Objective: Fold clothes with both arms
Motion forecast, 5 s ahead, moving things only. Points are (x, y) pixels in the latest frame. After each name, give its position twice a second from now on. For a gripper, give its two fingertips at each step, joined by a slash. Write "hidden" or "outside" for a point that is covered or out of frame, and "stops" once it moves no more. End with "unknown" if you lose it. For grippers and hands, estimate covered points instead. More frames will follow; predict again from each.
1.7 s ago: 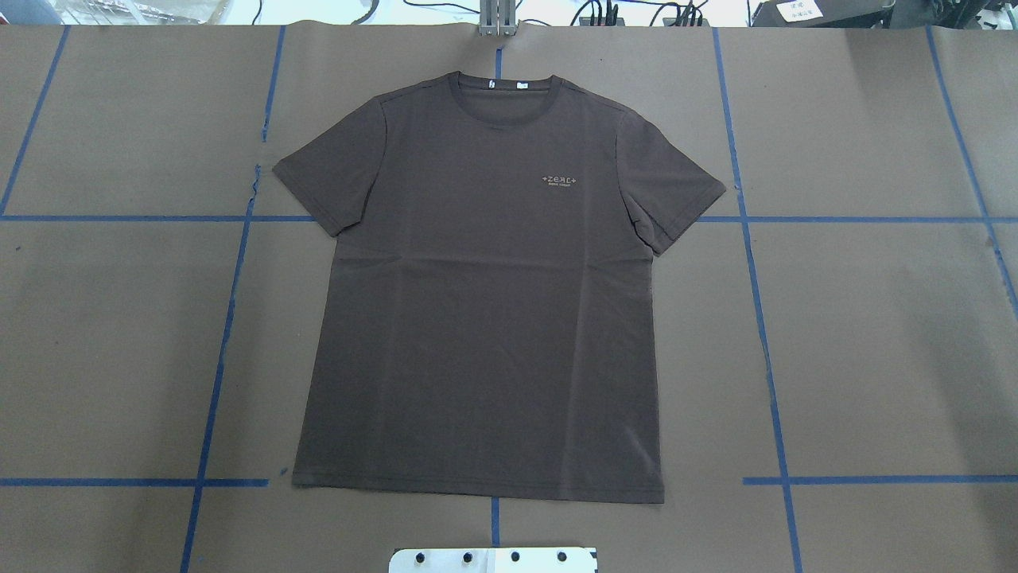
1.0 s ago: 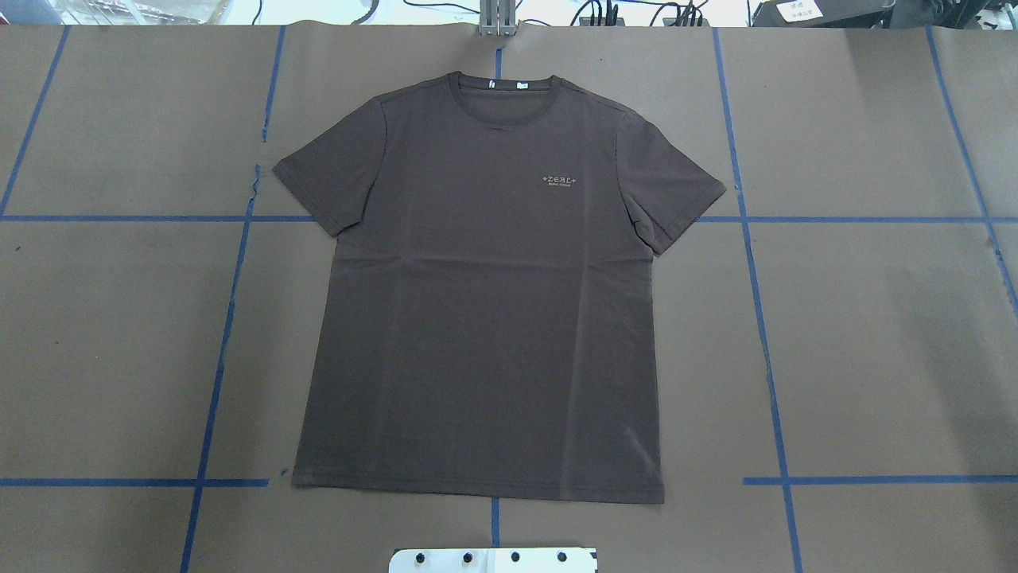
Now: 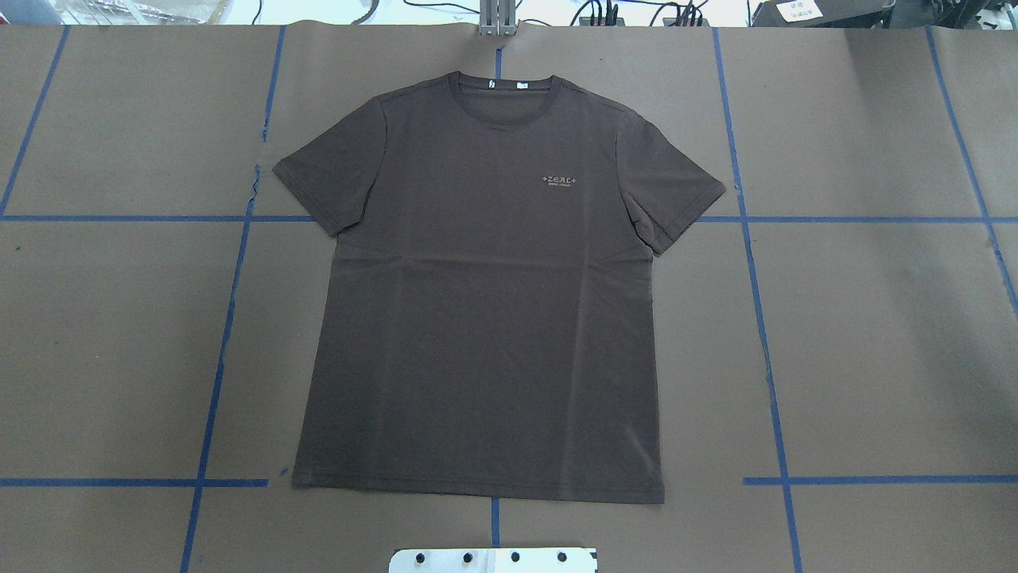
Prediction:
robot's right gripper: outside (855, 95)/(912, 93) (717, 121)/(762, 126) (693, 159)/(727, 162) (693, 173)/(726, 175) (694, 180)/(727, 181) (694, 181)/(724, 183) (698, 179)/(699, 179) (664, 161)/(665, 161) (605, 153)/(606, 153) (584, 157)/(587, 158)

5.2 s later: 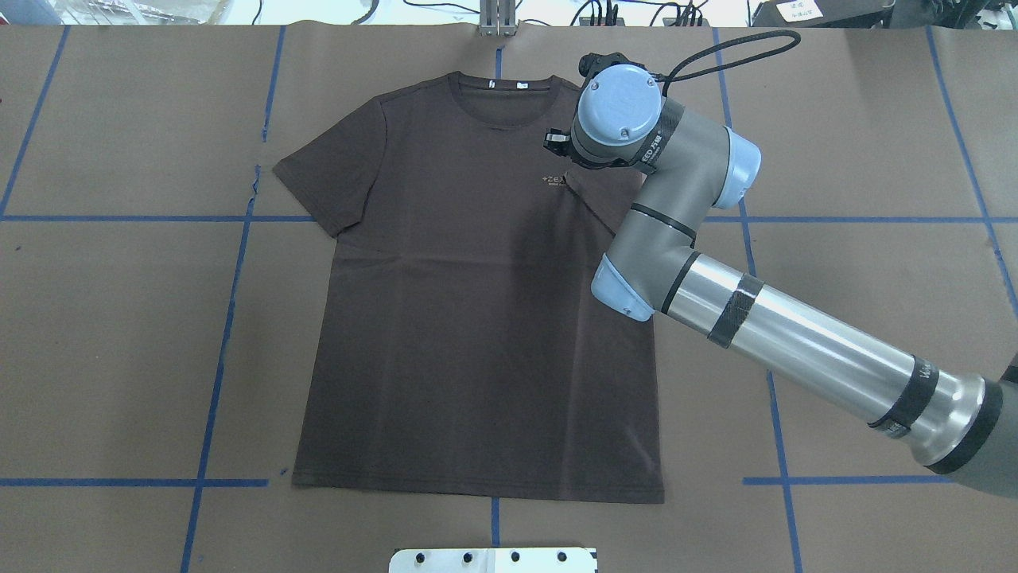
robot's left gripper: outside (38, 55)/(82, 99) (161, 94)/(214, 114) (208, 122)/(253, 124) (255, 152)/(290, 150) (266, 162)/(299, 161) (267, 163)/(300, 164) (267, 165)/(298, 166) (270, 168)/(298, 169) (286, 168)/(289, 168) (307, 154)/(308, 154)
robot's right gripper: (577, 157)/(589, 159) (584, 107)/(637, 120) (716, 63)/(773, 70) (832, 78)/(888, 77) (848, 87)/(904, 85) stops

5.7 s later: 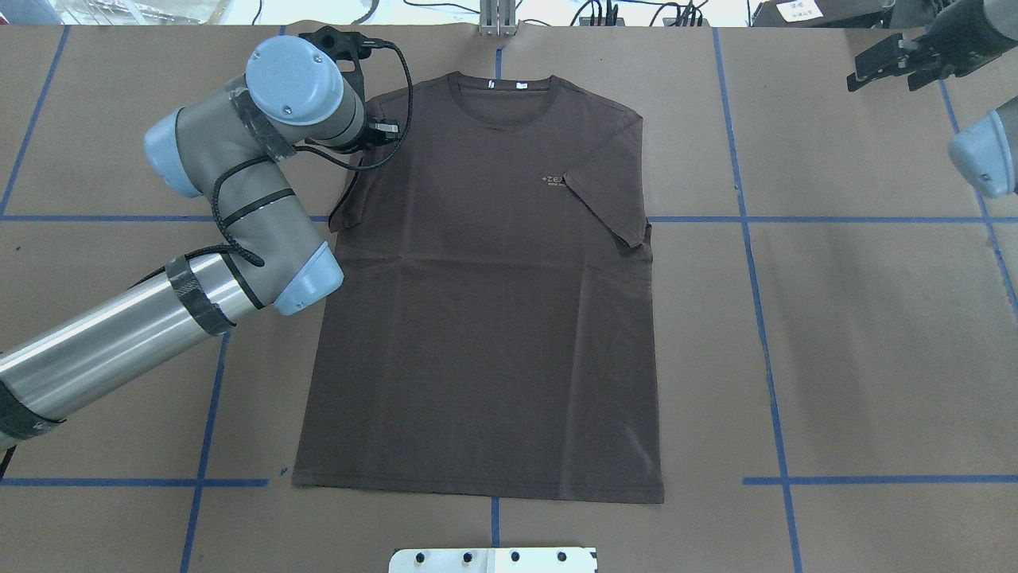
robot's left gripper: (366, 142)/(367, 142) (379, 148)/(380, 148) (366, 145)/(411, 151) (347, 177)/(407, 186) (326, 267)/(384, 275) (312, 394)/(346, 392) (291, 454)/(325, 451) (293, 473)/(326, 471) (293, 476)/(324, 475) (307, 477)/(314, 476) (315, 476)/(317, 476)
robot's right gripper: (850, 86)/(907, 85) (847, 86)/(904, 85) (789, 99)/(846, 106) (674, 214)/(735, 233) (613, 370)/(674, 394) (611, 418)/(670, 443) stops

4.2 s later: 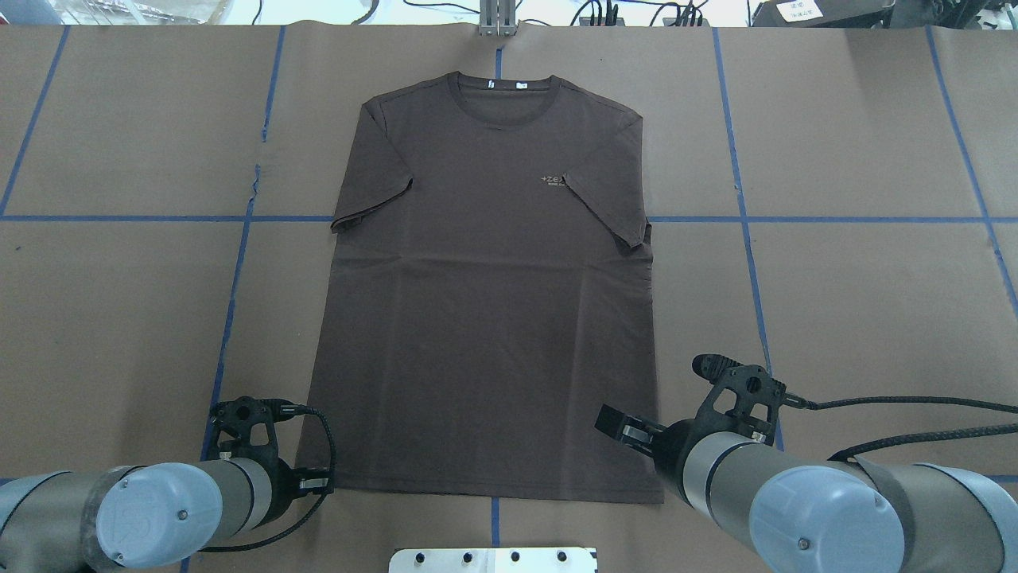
dark brown T-shirt: (490, 296) (490, 296) (490, 296) (490, 296) (490, 296) (490, 296) (490, 296) (491, 301) (488, 341) (482, 364) (477, 312)
robot's left gripper: (293, 477)/(323, 475) (311, 476)/(312, 476) (320, 476)/(321, 476) (326, 476)/(327, 476) (327, 476)/(329, 476) (327, 476)/(329, 476) (328, 476)/(329, 476) (331, 478)/(332, 478) (313, 516)/(314, 516) (285, 479)/(287, 479) (276, 311)/(278, 311)
robot's right gripper: (610, 418)/(672, 444) (610, 418)/(672, 444) (614, 437)/(667, 458) (624, 473)/(665, 487) (634, 483)/(671, 496) (638, 485)/(672, 496) (645, 488)/(656, 491) (650, 479)/(652, 480) (686, 489)/(688, 489) (700, 469)/(702, 470) (668, 321)/(670, 321)

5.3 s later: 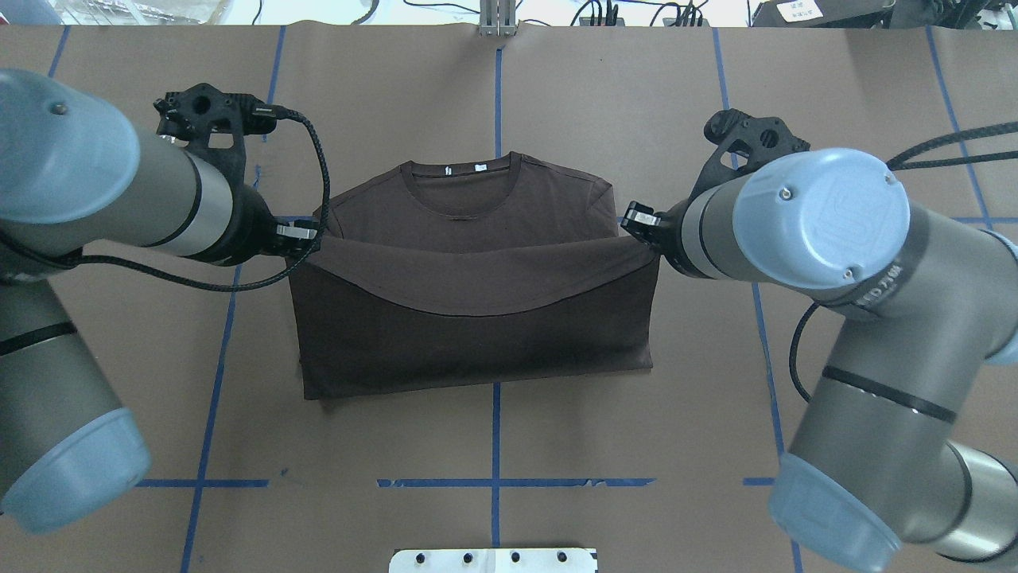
dark brown T-shirt: (474, 280) (475, 277) (475, 273) (476, 272) (476, 272) (476, 272) (476, 272) (476, 272) (476, 272) (469, 267) (428, 247)
robot's left gripper: (294, 248)/(296, 248) (316, 202)/(318, 202) (331, 191)/(332, 191) (330, 192)/(331, 192) (299, 193)/(328, 199) (259, 263)/(312, 268) (291, 333)/(330, 331) (299, 353)/(336, 349) (314, 356)/(327, 355) (303, 331)/(304, 331) (251, 209)/(252, 209)
robot's right gripper: (657, 245)/(659, 246) (626, 200)/(627, 200) (624, 190)/(626, 191) (631, 191)/(632, 192) (622, 181)/(645, 188) (609, 170)/(666, 185) stops

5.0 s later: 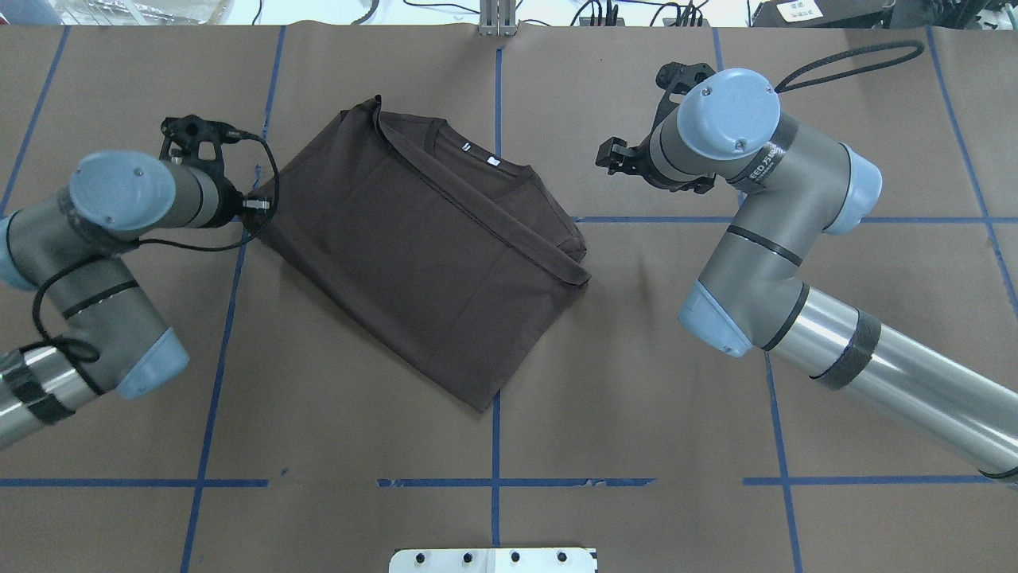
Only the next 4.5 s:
dark brown T-shirt: (426, 247) (395, 205) (387, 199) (387, 199) (387, 199) (387, 199) (387, 199) (387, 200) (415, 220) (472, 258)
robot's left gripper: (251, 203)/(252, 203) (270, 83)/(271, 83) (254, 75)/(280, 81) (233, 79)/(286, 95) (234, 84)/(287, 99) (237, 90)/(290, 104) (236, 91)/(289, 105) (236, 91)/(290, 105) (250, 97)/(302, 112) (263, 105)/(315, 119)
robot's right gripper: (613, 170)/(669, 185) (612, 166)/(669, 182) (601, 169)/(657, 186) (547, 171)/(597, 191) (495, 185)/(537, 203) (492, 204)/(531, 219) (495, 210)/(523, 220) (506, 214)/(507, 214) (523, 236)/(524, 237) (588, 312)/(589, 312)

